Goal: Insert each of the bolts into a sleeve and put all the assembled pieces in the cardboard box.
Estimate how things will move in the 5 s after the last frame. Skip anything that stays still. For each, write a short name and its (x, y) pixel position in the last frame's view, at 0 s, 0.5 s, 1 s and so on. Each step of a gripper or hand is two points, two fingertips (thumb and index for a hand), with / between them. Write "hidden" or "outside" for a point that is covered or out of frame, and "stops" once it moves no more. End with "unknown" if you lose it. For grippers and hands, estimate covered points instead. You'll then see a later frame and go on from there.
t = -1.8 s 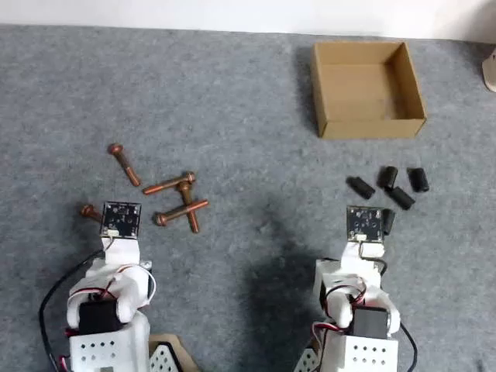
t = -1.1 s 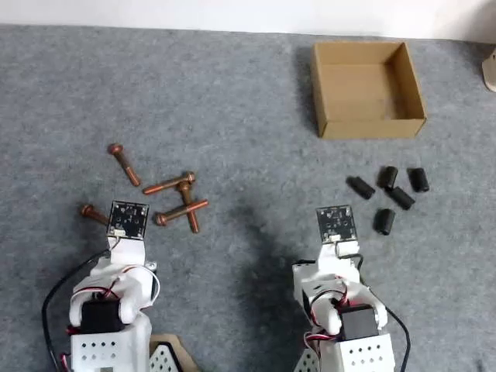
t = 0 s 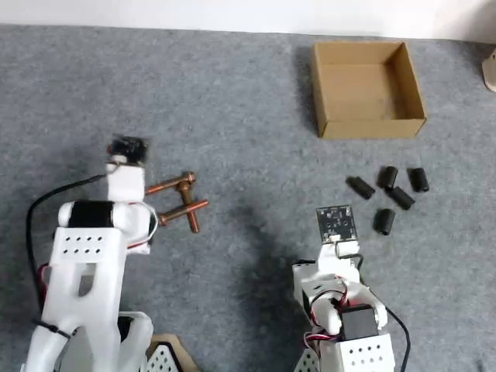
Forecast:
copper bolt: (181, 212) (181, 212) (181, 212) (184, 210) (188, 208) (185, 206) (181, 205) (182, 208) (184, 216) (185, 223) (185, 228)
left gripper: (129, 212)/(136, 212) (126, 217)/(130, 211) (131, 225)/(132, 211) (153, 231)/(151, 208) (172, 227)/(169, 204) (177, 223)/(173, 202) (178, 219)/(174, 200) (177, 221)/(174, 204) (179, 227)/(175, 212) (181, 232)/(177, 221) (180, 236)/(176, 227)

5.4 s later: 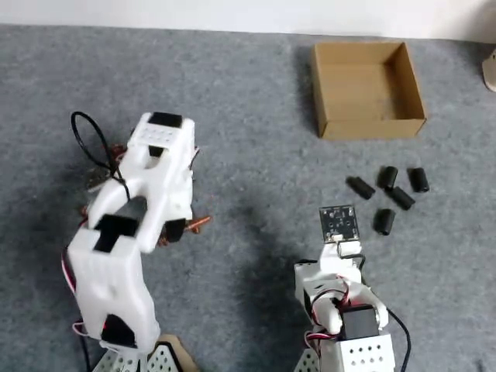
copper bolt: (184, 230) (181, 240) (172, 213) (153, 208) (157, 199) (167, 188) (171, 184) (167, 185) stops
left gripper: (177, 238)/(173, 229) (167, 245)/(170, 235) (157, 218)/(162, 207) (142, 207)/(150, 199) (149, 194)/(158, 188) (162, 180)/(171, 176) (166, 175)/(177, 171) (162, 176)/(173, 172) stops
right gripper: (318, 262)/(326, 260) (318, 262)/(326, 260) (318, 262)/(326, 260) (318, 262)/(326, 260) (318, 262)/(326, 260) (318, 262)/(326, 260) (323, 260)/(332, 259) (348, 242)/(357, 243) (367, 226)/(381, 229) (377, 217)/(398, 222) (390, 211)/(413, 219)

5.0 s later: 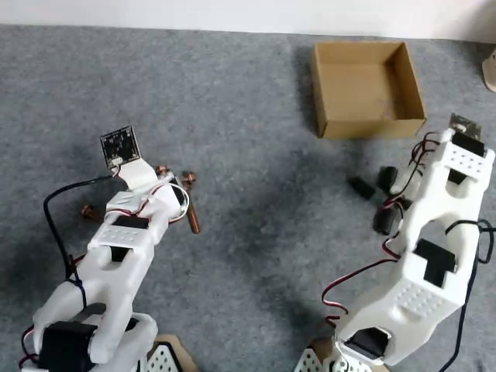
copper bolt: (165, 184) (165, 184) (165, 184) (165, 184) (165, 182) (166, 179) (169, 177) (171, 174) (173, 162) (176, 148) (222, 149)
black sleeve: (384, 222) (384, 222) (384, 222) (382, 222) hidden hidden hidden (265, 209) (254, 213) (240, 217) (240, 217)
left gripper: (159, 177)/(170, 172) (159, 177)/(170, 172) (159, 177)/(170, 172) (159, 177)/(170, 172) (159, 174)/(169, 169) (160, 171)/(170, 166) (163, 169)/(173, 164) (165, 166)/(175, 162) (167, 154)/(178, 149) (169, 140)/(180, 135) (217, 143)/(228, 139)
right gripper: (390, 211)/(413, 219) (381, 219)/(404, 226) (370, 222)/(394, 226) (370, 221)/(390, 225) (368, 212)/(385, 216) (343, 207)/(360, 209) (305, 208)/(320, 207) (266, 209)/(281, 205) (247, 213)/(262, 208) (233, 219)/(248, 212) (233, 219)/(247, 212)

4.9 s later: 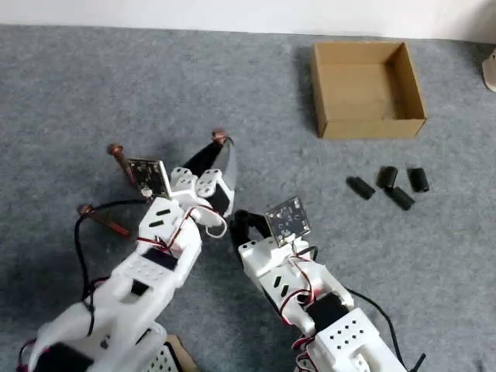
copper bolt: (222, 150) (222, 149) (226, 153) (227, 157) (233, 168) (239, 183) (240, 189) (246, 193) (270, 191) (294, 189) (317, 176)
black sleeve: (241, 219) (235, 205) (229, 208) (230, 207) (235, 205) (241, 202) (243, 204) (249, 204) (272, 200) (295, 195) (317, 180)
left gripper: (217, 143)/(229, 139) (215, 143)/(226, 139) (219, 147)/(230, 144) (220, 152)/(232, 149) (227, 164)/(239, 162) (231, 178)/(246, 178) (226, 182)/(246, 184) (221, 186)/(244, 190) (215, 194)/(237, 196) (209, 202)/(229, 203) (205, 208)/(223, 208)
right gripper: (234, 222)/(249, 215) (228, 208)/(242, 200) (223, 212)/(236, 202) (224, 211)/(237, 202) (228, 209)/(242, 199) (235, 206)/(248, 197) (237, 207)/(250, 198) (242, 207)/(256, 198) (265, 200)/(280, 194) (287, 194)/(304, 190) (309, 178)/(326, 176)

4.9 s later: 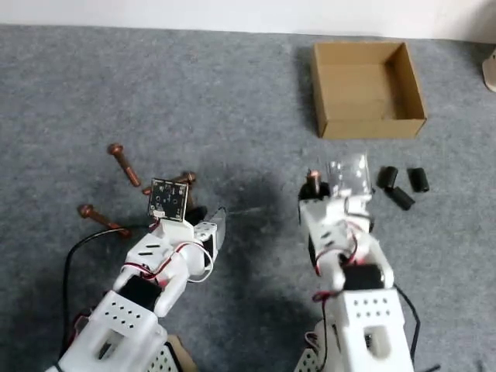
copper bolt: (314, 187) (332, 133) (341, 102) (342, 83) hidden (326, 111) stops
black sleeve: (314, 191) (331, 135) hidden hidden hidden (327, 115) stops
right gripper: (305, 188)/(323, 187) (323, 136)/(339, 135) (333, 109)/(350, 107) (334, 91)/(350, 89) (329, 110)/(347, 109) (329, 90)/(353, 89) (368, 98)/(391, 100) (395, 117)/(417, 123) (421, 137)/(444, 146) (412, 165)/(433, 175) (408, 170)/(429, 180)
human hand: outside outside outside (487, 356)/(488, 334) (447, 356)/(460, 343) outside outside outside outside outside outside

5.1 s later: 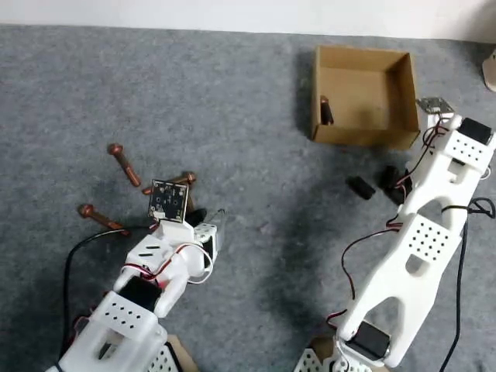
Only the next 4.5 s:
left gripper: (205, 210)/(223, 209) (205, 210)/(223, 209) (205, 210)/(223, 209) (205, 210)/(223, 209) (201, 210)/(220, 208) (186, 206)/(205, 201) (174, 200)/(192, 194) (167, 203)/(186, 195) (161, 199)/(180, 191) (166, 197)/(185, 188)
right gripper: (408, 170)/(429, 181) (409, 167)/(430, 177) (413, 159)/(436, 169) (405, 168)/(426, 176) (405, 167)/(422, 173) (398, 159)/(414, 164) (383, 156)/(399, 161) (374, 152)/(390, 155) (363, 148)/(379, 148) (362, 147)/(379, 147)

